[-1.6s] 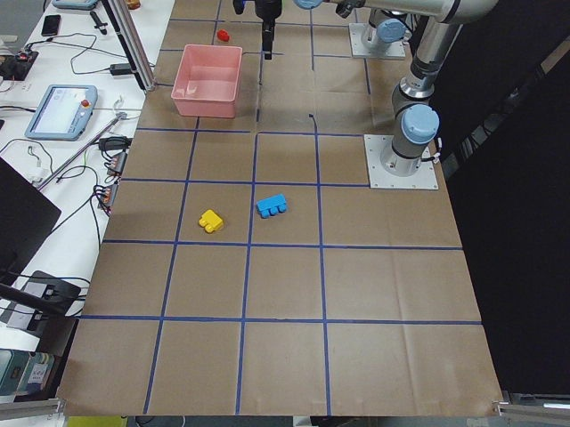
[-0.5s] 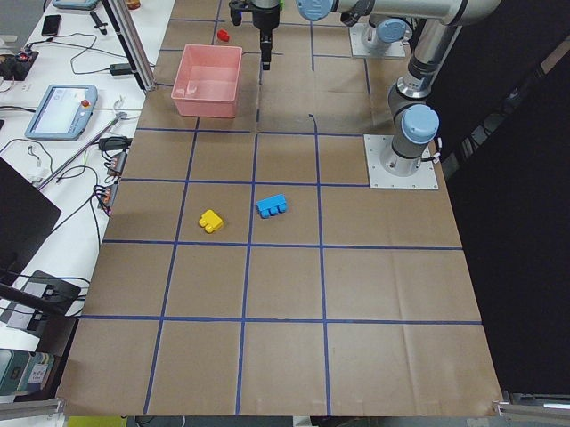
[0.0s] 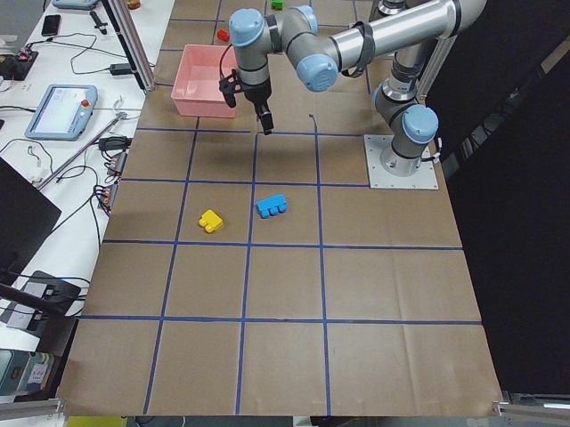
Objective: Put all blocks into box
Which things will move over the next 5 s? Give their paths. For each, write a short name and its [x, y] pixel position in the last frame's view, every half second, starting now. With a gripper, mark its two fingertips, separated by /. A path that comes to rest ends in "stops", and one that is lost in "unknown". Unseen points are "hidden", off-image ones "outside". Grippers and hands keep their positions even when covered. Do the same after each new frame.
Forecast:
blue block: [272, 206] [272, 206] [272, 206] [271, 204] [267, 197] [263, 190] [253, 158] [236, 104] [222, 77] [216, 77] hidden
robot's left gripper: [268, 134]/[260, 114] [266, 179]/[259, 158] [273, 209]/[266, 189] [276, 215]/[269, 196] [275, 215]/[270, 201] [271, 208]/[270, 204] [255, 172]/[255, 169] [234, 113]/[235, 110] [216, 81]/[218, 79] [211, 82]/[215, 77] [200, 93]/[211, 79]
robot's right gripper: outside outside outside outside outside [274, 3]/outside [276, 7]/outside [278, 8]/outside [280, 8]/outside outside outside

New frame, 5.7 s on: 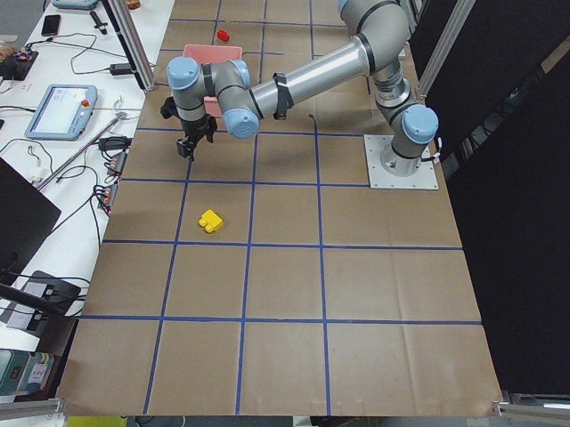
yellow block: [210, 221] [210, 221] [211, 222] [211, 222] [212, 194] [212, 159] [209, 107] [210, 94] [211, 93] hidden hidden
green block: hidden hidden hidden [215, 54] [215, 62] [215, 69] hidden hidden [215, 69] stops
robot's left gripper: [193, 158]/[210, 141] [191, 206]/[213, 191] [199, 224]/[219, 209] [203, 229]/[220, 216] [207, 222]/[219, 211] [206, 167]/[217, 156] [205, 113]/[211, 102] [212, 94]/[216, 84] [215, 89]/[221, 75] [232, 80]/[237, 64] [259, 69]/[261, 52]
robot's right gripper: outside outside [226, 35]/[228, 26] [218, 62]/[220, 53] [215, 60]/[217, 47] [216, 33]/[218, 21] [216, 17]/[219, 5] [220, 29]/[228, 18] [222, 40]/[233, 30] [225, 45]/[234, 37] [226, 42]/[230, 39]

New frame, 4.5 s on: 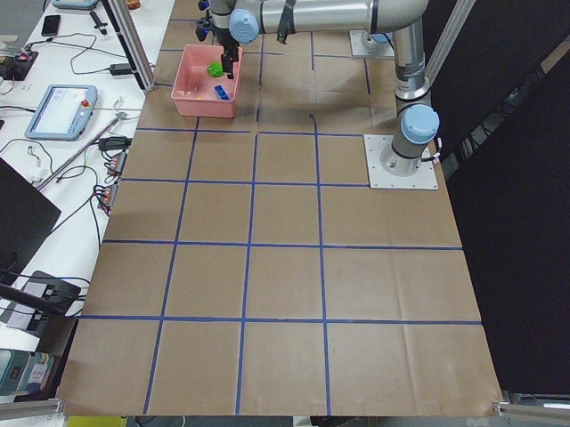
red block: hidden [221, 29] [219, 35] [217, 45] [215, 55] [212, 53] [210, 51] [216, 54] stops
robot's left gripper: [232, 80]/[237, 64] [259, 69]/[261, 52] [277, 64]/[276, 46] [281, 64]/[282, 45] stops
robot's right gripper: [225, 45]/[234, 37] [226, 42]/[230, 39] [216, 23]/[220, 19] [215, 26]/[219, 22] [221, 62]/[223, 57] [218, 70]/[221, 62] [215, 59]/[221, 47] [219, 61]/[224, 48] [229, 66]/[229, 53] [227, 61]/[225, 50] [226, 58]/[223, 46]

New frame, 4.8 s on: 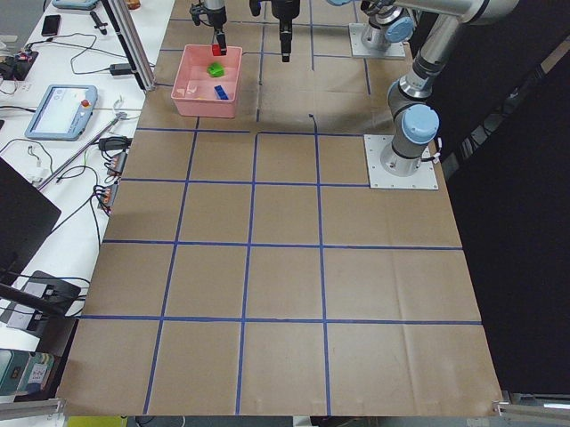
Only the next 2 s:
red block: [217, 50] [222, 63] [228, 76] [232, 86] [232, 86]
robot's right gripper: [226, 58]/[223, 47] [224, 57]/[225, 45] [228, 35]/[230, 23] [256, 3]/outside outside

